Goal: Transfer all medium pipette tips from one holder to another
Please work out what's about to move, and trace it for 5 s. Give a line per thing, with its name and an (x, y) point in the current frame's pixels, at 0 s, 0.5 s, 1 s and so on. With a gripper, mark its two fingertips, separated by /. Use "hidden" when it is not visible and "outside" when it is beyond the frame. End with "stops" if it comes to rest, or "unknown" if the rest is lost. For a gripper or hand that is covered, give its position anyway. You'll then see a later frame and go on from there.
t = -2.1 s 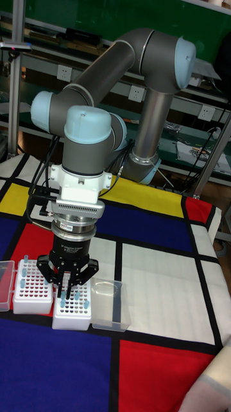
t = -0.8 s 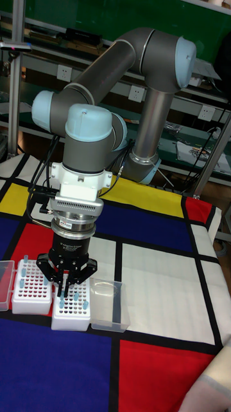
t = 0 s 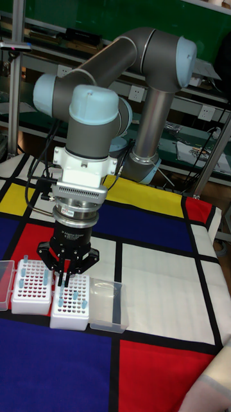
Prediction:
blue pipette tip: (62, 289) (61, 282) (55, 278) (43, 278) (33, 281) (24, 285) (22, 285) (22, 283) stops
black two-finger gripper: (60, 285)/(66, 286) (58, 278)/(65, 279) (53, 274)/(60, 275) (41, 274)/(48, 275) (30, 278)/(38, 278) (22, 281)/(29, 281) (20, 280)/(27, 281) (20, 279)/(27, 280) stops

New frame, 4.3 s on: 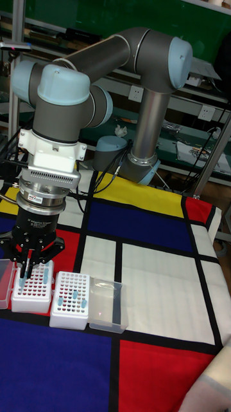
blue pipette tip: (24, 281) (24, 282) (23, 284) (23, 284) (24, 282) (24, 281) (25, 282) (25, 284) (25, 286) (26, 288) (26, 289)
white pipette tip holder: (32, 286) (32, 286) (32, 286) (32, 286) (32, 286) (32, 286) (33, 285) (34, 285) (36, 283) (37, 282) (37, 281)
black two-finger gripper: (22, 277)/(29, 278) (22, 278)/(29, 279) (22, 279)/(29, 280) (22, 279)/(29, 280) (22, 277)/(29, 278) (22, 277)/(29, 277) (23, 278)/(29, 278) (23, 278)/(30, 278) (24, 276)/(32, 276) (24, 275)/(34, 274) (29, 276)/(39, 276)

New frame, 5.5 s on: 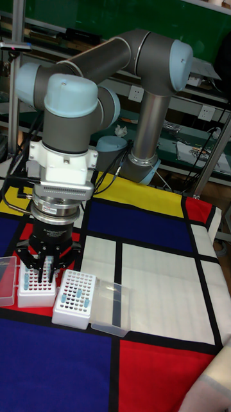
blue pipette tip: (63, 301) (63, 301) (63, 301) (63, 301) (63, 301) (63, 301) (63, 301) (63, 301) (63, 300) (62, 299) (61, 296)
black two-finger gripper: (40, 282)/(51, 282) (46, 288)/(57, 289) (53, 296)/(64, 297) (59, 302)/(70, 303) (59, 301)/(70, 302) (60, 301)/(70, 301) (60, 300)/(69, 301) (60, 300)/(68, 302) (60, 299)/(67, 300) (60, 297)/(67, 298) (59, 293)/(66, 294)

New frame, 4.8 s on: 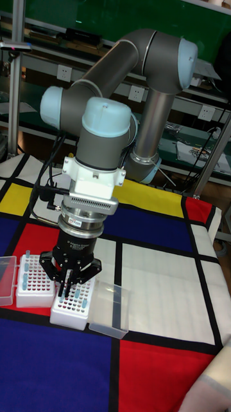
blue pipette tip: (62, 299) (60, 292) (58, 284) (56, 277) (52, 277) (48, 277) (48, 279) (48, 281) (47, 283) (47, 285) (46, 288)
black two-finger gripper: (60, 296)/(66, 297) (58, 288)/(65, 290) (57, 281)/(63, 282) (55, 273)/(61, 275) (50, 273)/(56, 274) (46, 273)/(52, 274) (46, 275)/(52, 276) (46, 277)/(52, 279) (48, 280)/(55, 281) (54, 284)/(63, 285) (59, 287)/(71, 289)

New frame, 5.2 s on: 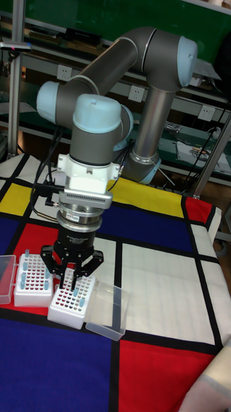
blue pipette tip: (75, 295) (75, 295) (75, 295) (76, 295) (77, 295) (76, 296) (75, 297) (74, 292) (72, 285) (70, 279) (57, 272)
black two-finger gripper: (61, 288)/(73, 289) (66, 290)/(78, 291) (72, 292)/(84, 294) (73, 294)/(84, 295) (72, 296)/(83, 297) (72, 296)/(81, 297) (72, 296)/(79, 297) (72, 291)/(78, 292) (70, 282)/(76, 283) (69, 275)/(75, 277) (55, 269)/(61, 270)

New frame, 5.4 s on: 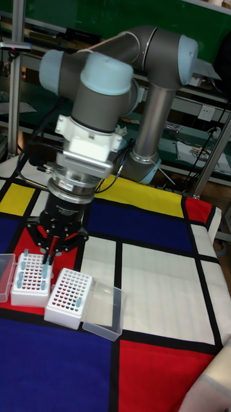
blue pipette tip: (46, 267) (37, 264) (35, 263) (36, 262) (37, 263) (38, 264) (38, 266) (36, 270) (36, 272) stops
black two-finger gripper: (44, 264)/(51, 265) (35, 261)/(41, 262) (33, 260)/(39, 261) (34, 259)/(40, 260) (34, 260)/(41, 261) (35, 261)/(41, 261) (35, 262)/(42, 262) (31, 264)/(43, 264) (33, 267)/(47, 267) (41, 272)/(54, 274) (47, 277)/(60, 278)

